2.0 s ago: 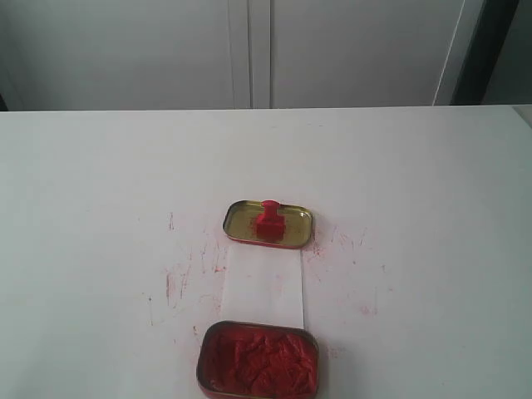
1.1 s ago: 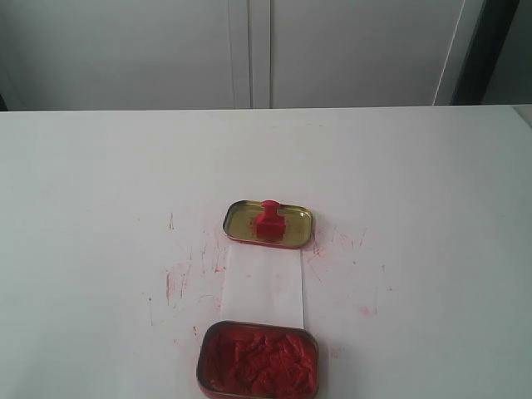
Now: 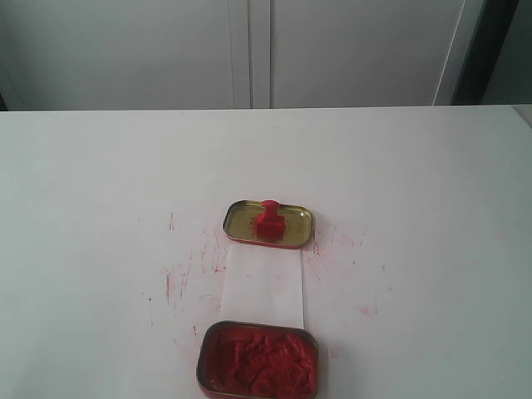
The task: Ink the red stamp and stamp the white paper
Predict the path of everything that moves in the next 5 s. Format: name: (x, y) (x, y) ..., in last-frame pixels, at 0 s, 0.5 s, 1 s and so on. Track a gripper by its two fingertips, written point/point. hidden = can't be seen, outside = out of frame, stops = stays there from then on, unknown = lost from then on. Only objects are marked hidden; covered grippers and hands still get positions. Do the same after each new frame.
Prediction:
robot's right gripper: outside outside outside (494, 197)/(494, 197) (429, 188)/(429, 188) (376, 179)/(376, 179) (319, 173)/(319, 173) (270, 189)/(270, 189) (268, 209)/(268, 188) (267, 220)/(267, 198) (267, 227)/(267, 209)

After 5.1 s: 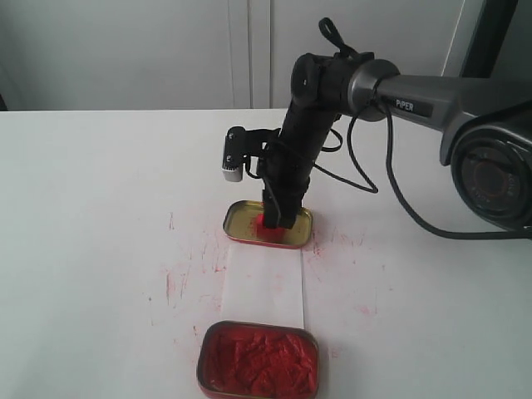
red stamp: (270, 221) (270, 221) (270, 221) (271, 193) (261, 196) (263, 264) hidden hidden hidden hidden hidden
robot's right gripper: (266, 229)/(267, 211) (266, 223)/(267, 217) (265, 220)/(266, 214) (264, 197)/(269, 192) (251, 197)/(257, 193) (248, 264)/(255, 256) (261, 333)/(267, 323) (244, 346)/(251, 335) (255, 358)/(262, 348) (263, 375)/(271, 366) (261, 372)/(269, 363)

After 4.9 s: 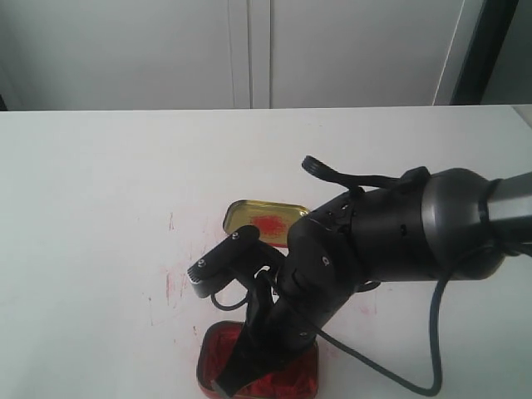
tin of red ink paste: (258, 362) (262, 363) (265, 364) (263, 363) (260, 355) (273, 364) (276, 358) (272, 356) (278, 363) (276, 357) (282, 361)
robot's right gripper: (262, 374)/(270, 365) (263, 369)/(271, 360) (262, 364)/(270, 355) (262, 365)/(270, 356) (256, 350)/(264, 342) (269, 362)/(277, 353) (275, 361)/(282, 352) (266, 349)/(274, 341) (277, 366)/(285, 358) (276, 356)/(284, 348) (282, 366)/(290, 357)

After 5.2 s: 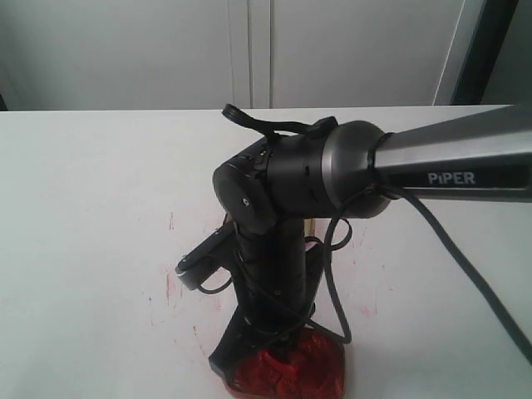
red stamp: (281, 356) (281, 353) (269, 329) (256, 303) (257, 287) (263, 274) (262, 277) (266, 274) (261, 282) stops
robot's right gripper: (281, 361)/(288, 352) (282, 357)/(289, 348) (276, 357)/(283, 348) (245, 310)/(252, 302) (243, 274)/(251, 269) (256, 271)/(264, 265) (255, 275)/(263, 270) (259, 273)/(266, 268) (255, 283)/(263, 278) (259, 294)/(267, 290) (259, 296)/(267, 292)

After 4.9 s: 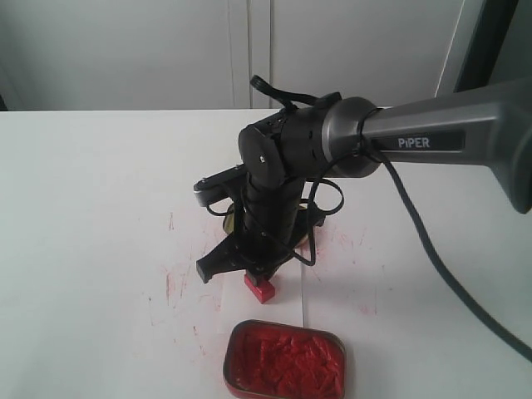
red stamp: (260, 284) (260, 284) (258, 283) (258, 283) (255, 278) (253, 266) (257, 256) (275, 251) (314, 252) (333, 265) (326, 276)
white paper: (263, 287) (263, 287) (258, 285) (258, 285) (256, 282) stops
robot's right gripper: (259, 296)/(267, 292) (258, 297)/(266, 292) (254, 289)/(263, 287) (252, 280)/(260, 278) (248, 274)/(257, 272) (245, 262)/(254, 260) (240, 255)/(249, 254) (264, 245)/(273, 245) (303, 246)/(311, 247) (328, 262)/(334, 264) (316, 265)/(322, 268)

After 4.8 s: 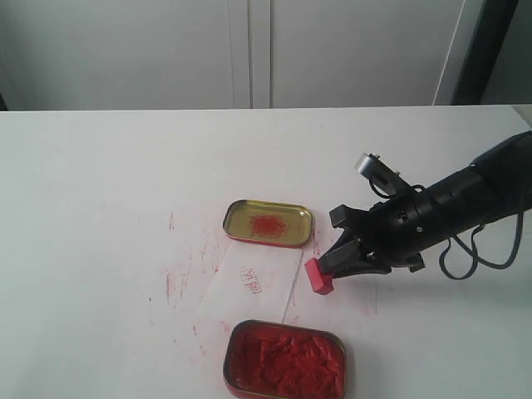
robot's right gripper: (317, 267)/(323, 270) (314, 273)/(320, 277) (313, 274)/(319, 278) (318, 262)/(339, 277) (342, 239)/(363, 253) (370, 265)/(371, 265) (428, 262)/(428, 262) (500, 271)/(501, 271) outside outside outside

